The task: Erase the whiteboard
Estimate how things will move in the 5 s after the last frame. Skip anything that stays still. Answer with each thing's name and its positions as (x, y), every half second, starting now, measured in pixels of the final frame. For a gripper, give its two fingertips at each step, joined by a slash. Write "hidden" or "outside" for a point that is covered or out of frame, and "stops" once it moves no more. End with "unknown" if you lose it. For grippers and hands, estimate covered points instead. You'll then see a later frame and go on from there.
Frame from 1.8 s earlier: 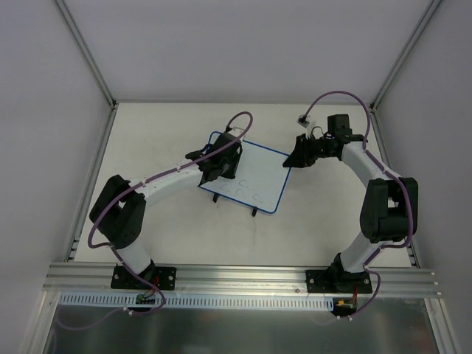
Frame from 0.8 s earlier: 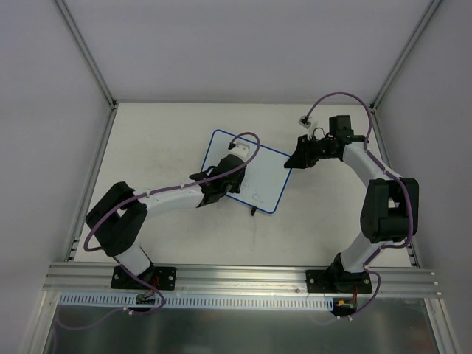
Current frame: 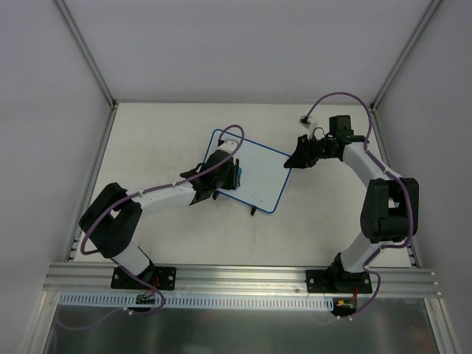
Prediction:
blue eraser: (237, 176) (211, 167) (206, 173) (204, 177) (210, 176) (227, 180) (246, 186) (218, 175) (202, 172) (196, 175) (206, 176)
robot's left gripper: (232, 177)/(237, 178) (207, 168)/(212, 168) (199, 181)/(204, 180) (201, 177)/(206, 177) (206, 176)/(211, 176) (223, 178)/(228, 179) (247, 187)/(251, 189) (214, 174)/(219, 174) (198, 172)/(203, 172) (185, 182)/(190, 181) (211, 177)/(216, 178)

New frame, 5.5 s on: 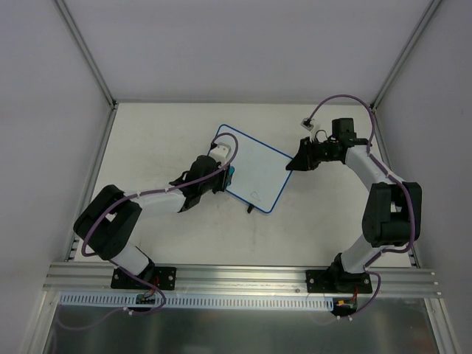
blue eraser: (229, 176) (234, 180) (249, 188) (266, 196) (251, 189) (234, 182) (216, 177) (201, 176) (192, 179) (189, 182) (186, 186)
robot's left gripper: (225, 175)/(230, 177) (230, 179)/(235, 181) (242, 186)/(247, 188) (266, 194)/(270, 198) (249, 190)/(253, 192) (227, 181)/(231, 181) (216, 181)/(220, 181) (198, 169)/(203, 169) (185, 181)/(191, 181) stops

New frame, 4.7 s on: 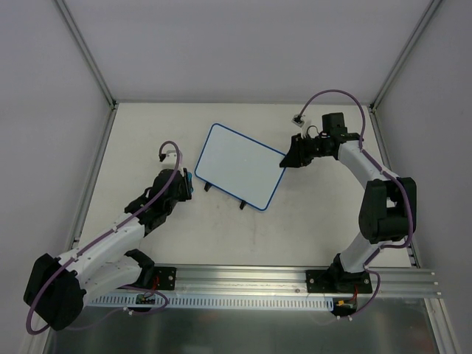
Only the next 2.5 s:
blue eraser: (188, 182) (185, 188) (181, 194) stops
robot's left gripper: (183, 183)/(189, 183) (182, 184)/(188, 184) (174, 189)/(180, 188) (175, 193)/(183, 191) (163, 179)/(187, 173) (92, 110)/(130, 107)
robot's right gripper: (281, 165)/(282, 164) (278, 167)/(288, 161) (291, 156)/(309, 149) (336, 129)/(368, 126) (364, 121)/(402, 121) (391, 113)/(439, 113)

